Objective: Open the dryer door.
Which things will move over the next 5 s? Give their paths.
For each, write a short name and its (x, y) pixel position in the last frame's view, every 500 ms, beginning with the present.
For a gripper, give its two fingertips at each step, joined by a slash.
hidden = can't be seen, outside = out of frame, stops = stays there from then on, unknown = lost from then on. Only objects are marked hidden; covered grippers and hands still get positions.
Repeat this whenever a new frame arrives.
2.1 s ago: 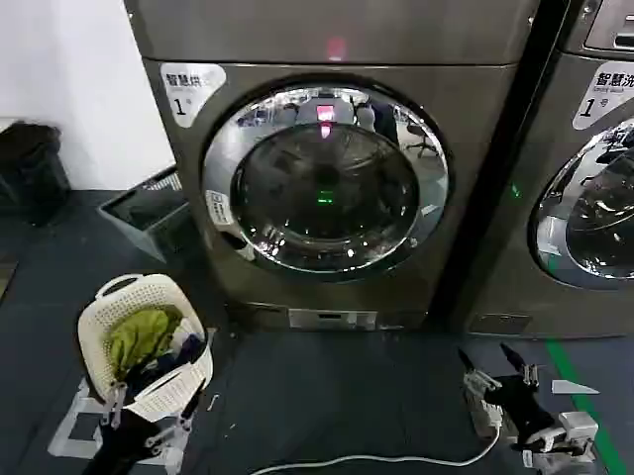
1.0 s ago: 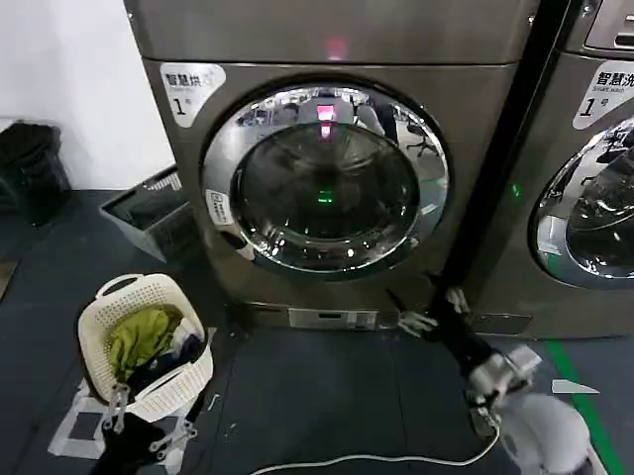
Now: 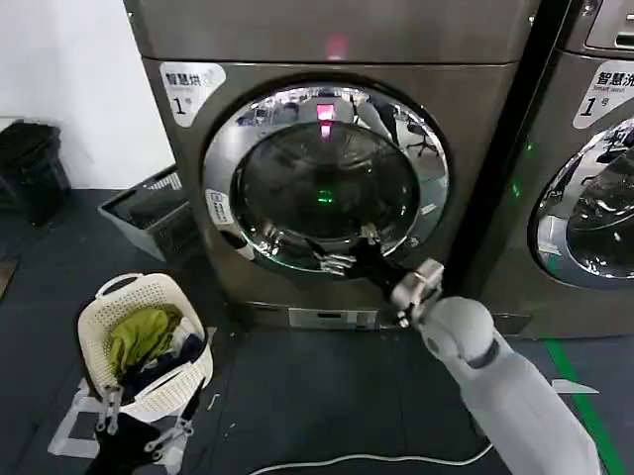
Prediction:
round chrome-rimmed glass dryer door: (326, 181) (326, 181) (326, 181) (326, 181) (326, 181) (323, 189) (320, 200) (323, 222) (338, 249) (343, 256) (385, 268)
left gripper: (131, 367)/(204, 377) (128, 366)/(203, 376) (130, 365)/(201, 375) (132, 360)/(196, 375) (130, 357)/(192, 374) (131, 347)/(190, 369) (121, 333)/(178, 357) (83, 305)/(139, 325) (127, 256)/(174, 281) (219, 226)/(255, 259) (319, 225)/(344, 269)
right gripper: (305, 239)/(349, 211) (277, 232)/(316, 205) (243, 229)/(281, 203) (222, 226)/(258, 198) (208, 223)/(242, 191) (208, 252)/(233, 208) (216, 291)/(229, 234) (252, 340)/(250, 278) (315, 377)/(301, 309) (383, 357)/(373, 300) (439, 356)/(445, 300)

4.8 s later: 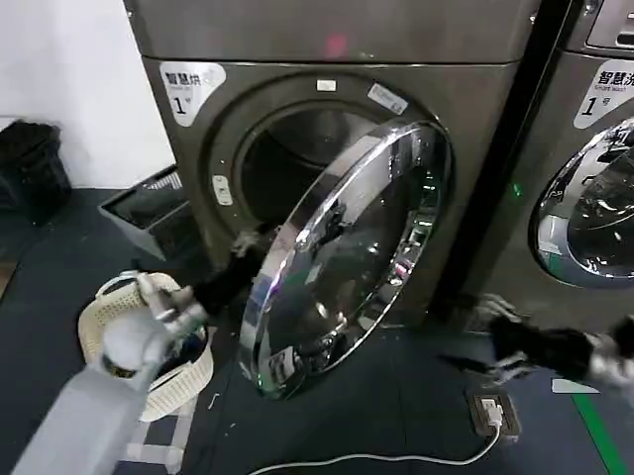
round chrome-rimmed glass dryer door: (344, 257) (447, 284) (536, 299) (561, 273) (571, 268) (571, 268) (572, 268) (572, 267) (576, 258) stops
left gripper: (281, 220)/(307, 259) (375, 233)/(400, 283) (462, 247)/(486, 303) (511, 255)/(538, 308) (526, 252)/(551, 305) (538, 274)/(566, 333) (551, 296)/(580, 362) (584, 284)/(611, 345) (521, 266)/(550, 311) (515, 275)/(551, 332) (412, 274)/(454, 325)

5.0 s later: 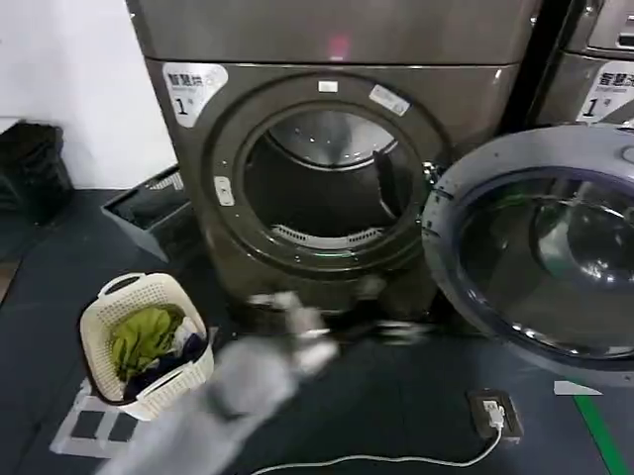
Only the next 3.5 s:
left gripper: (412, 274)/(454, 325) (264, 291)/(302, 321) (155, 307)/(191, 326) (132, 318)/(165, 334) (149, 309)/(175, 327) (137, 312)/(155, 338) (94, 318)/(106, 350) (91, 317)/(103, 346)

